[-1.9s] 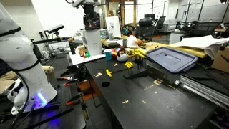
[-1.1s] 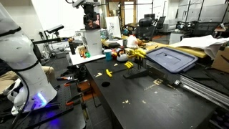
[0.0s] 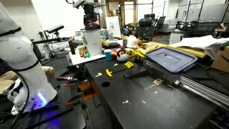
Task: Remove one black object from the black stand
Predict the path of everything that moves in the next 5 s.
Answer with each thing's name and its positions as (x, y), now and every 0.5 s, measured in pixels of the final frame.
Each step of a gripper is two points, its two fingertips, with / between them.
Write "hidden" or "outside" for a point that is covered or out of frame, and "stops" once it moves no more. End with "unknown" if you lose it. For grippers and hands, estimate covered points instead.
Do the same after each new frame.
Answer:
gripper: (94, 28)/(88, 30) (96, 29)/(89, 31) (99, 30)/(93, 32) (103, 34)/(98, 35) (108, 37)/(103, 37) (112, 40)/(109, 39) (116, 43)/(114, 41) (118, 45)/(118, 41) (119, 46)/(122, 42) (121, 45)/(125, 41) (124, 44)/(129, 40)

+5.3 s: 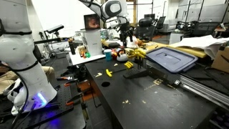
black hex key with yellow T-handle: (131, 58) (131, 58) (131, 58) (131, 58) (131, 58) (131, 58) (130, 55) (129, 50) (128, 44) (122, 40) (118, 43)
gripper: (126, 46)/(132, 42) (127, 47)/(133, 43) (127, 50)/(134, 46) (128, 52)/(134, 48) (130, 53)/(133, 51) (131, 53)/(132, 52) (130, 51)/(131, 51) (129, 46)/(130, 46) (127, 41)/(128, 40) (122, 38)/(123, 37) (117, 41)/(118, 40)

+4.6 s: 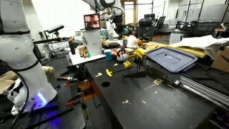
black hex key with yellow T-handle: (121, 40) (117, 44) (116, 48) (117, 49) (119, 50) (121, 50) (122, 50) (123, 50) (122, 49) (117, 50) (115, 51)
gripper: (121, 38)/(122, 37) (117, 42)/(117, 41) (115, 44)/(115, 43) (117, 45)/(117, 45) (119, 47)/(119, 47) (122, 49)/(122, 48) (122, 50)/(122, 49) (121, 50)/(121, 50) (120, 49)/(120, 49) (115, 51)/(115, 50) (112, 51)/(112, 50)

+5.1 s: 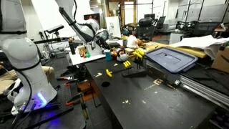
black hex key with yellow T-handle: (114, 52) (115, 54) (116, 59) (117, 63) (118, 67) stops
gripper: (112, 51)/(112, 50) (112, 53)/(112, 52) (114, 54)/(113, 53) (112, 57)/(111, 54) (106, 59)/(105, 54) (103, 52)/(104, 48) (105, 42)/(106, 40) (106, 39)/(105, 38) (106, 37)/(105, 37) (106, 35)/(105, 35) (106, 33)/(104, 32)

